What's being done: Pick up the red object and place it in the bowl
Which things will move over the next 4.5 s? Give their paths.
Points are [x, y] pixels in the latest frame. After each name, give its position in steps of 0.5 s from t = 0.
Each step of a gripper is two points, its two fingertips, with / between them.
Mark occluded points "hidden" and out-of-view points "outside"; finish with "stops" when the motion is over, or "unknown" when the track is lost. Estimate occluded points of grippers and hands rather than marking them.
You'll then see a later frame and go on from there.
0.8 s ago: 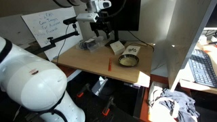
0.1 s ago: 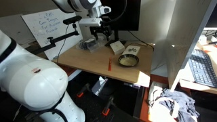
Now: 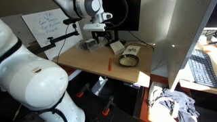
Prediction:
red plastic strip: [110, 64] [110, 64] [110, 64] [110, 64] [110, 64] [110, 64] [111, 60] [117, 55] [123, 57] [126, 59]
gripper: [109, 44]/[99, 43] [115, 52]/[106, 52] [114, 55]/[105, 56] [113, 59]/[105, 59] [114, 61]/[108, 61] [112, 60]/[110, 60] [111, 56]/[111, 56] [116, 46]/[115, 46] [123, 50]/[122, 50] [127, 52]/[125, 52]

